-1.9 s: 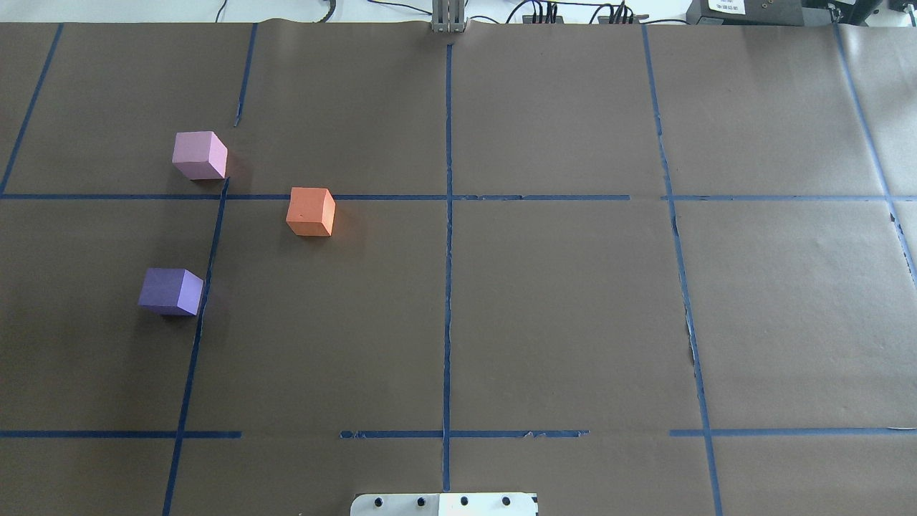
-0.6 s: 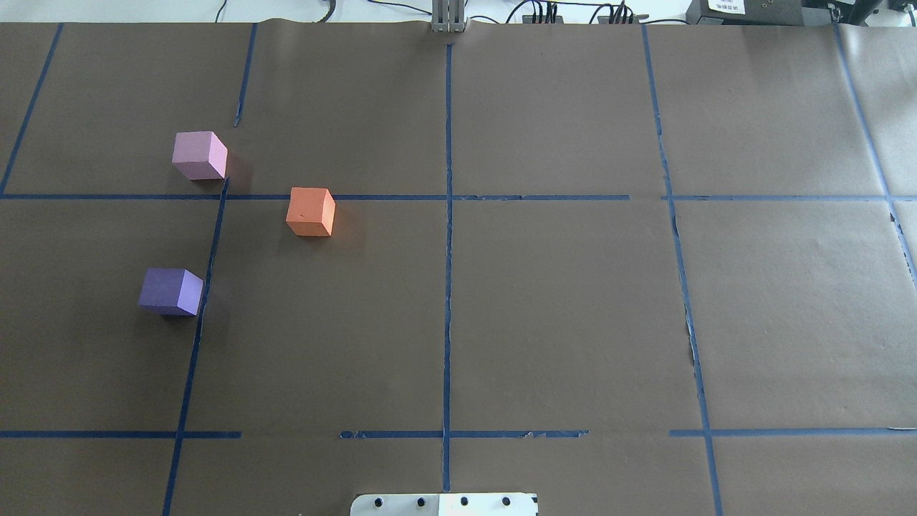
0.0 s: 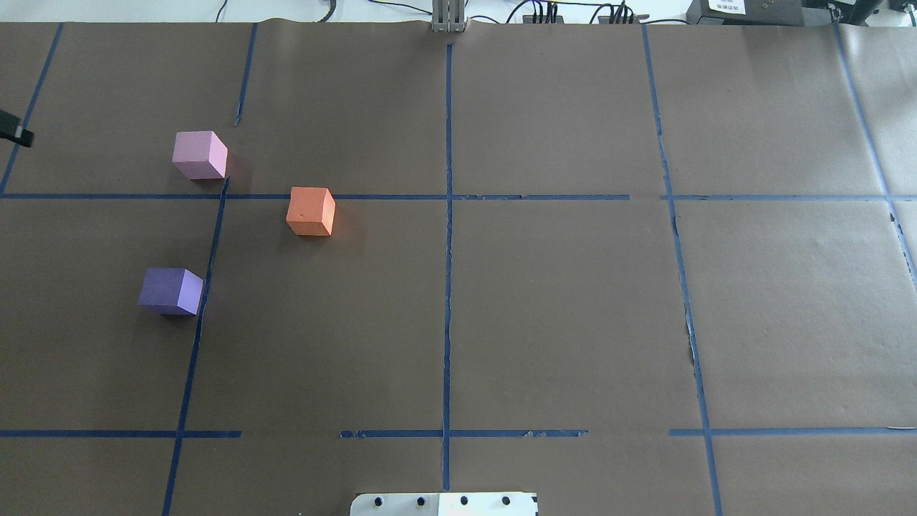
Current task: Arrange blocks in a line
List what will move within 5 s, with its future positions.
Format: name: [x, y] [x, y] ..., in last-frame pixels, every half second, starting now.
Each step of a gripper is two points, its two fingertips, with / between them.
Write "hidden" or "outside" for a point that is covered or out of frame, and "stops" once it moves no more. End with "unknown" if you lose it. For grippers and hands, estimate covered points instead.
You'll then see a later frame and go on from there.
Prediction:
orange block: [311, 212] [311, 212] [311, 212] [311, 212] [311, 212] [310, 212] [312, 212] [253, 186] [187, 157] [104, 156] [34, 169]
black robot gripper: [30, 143]/[0, 143] [263, 165]/[198, 162] [312, 189]/[251, 187] [336, 209]/[278, 207] [335, 212]/[279, 210] [332, 215]/[282, 211] [331, 216]/[288, 212] [273, 188]/[226, 182] [208, 156]/[157, 149] [125, 156]/[70, 149] [54, 171]/[1, 164]

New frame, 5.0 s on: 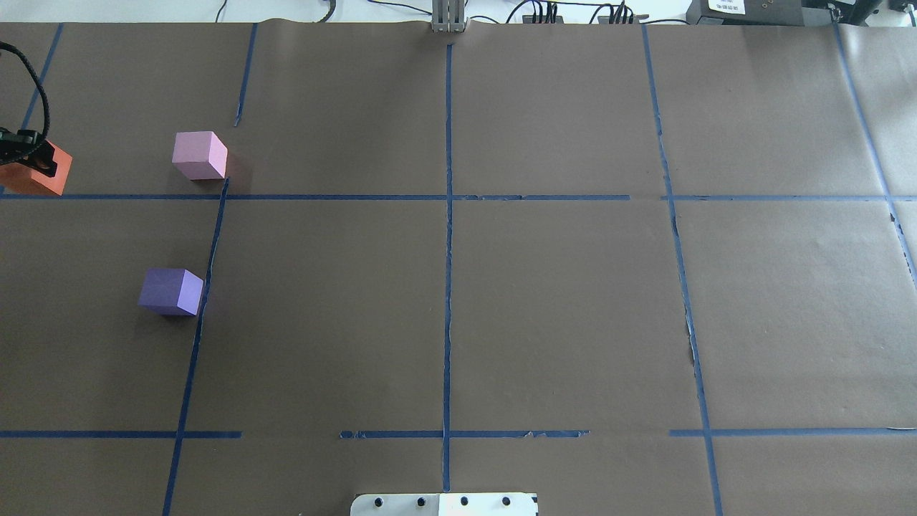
orange block: [33, 169] [90, 181] [140, 197] [173, 216] [185, 222] stops
black robot gripper: [53, 171]/[0, 163] [110, 181]/[59, 175] [160, 196]/[110, 190] [192, 217]/[145, 210] [203, 223]/[157, 217] [204, 225]/[157, 219] [205, 226]/[154, 220] [206, 225]/[152, 220] [206, 211]/[148, 210] [163, 173]/[99, 176] [85, 139]/[21, 143]

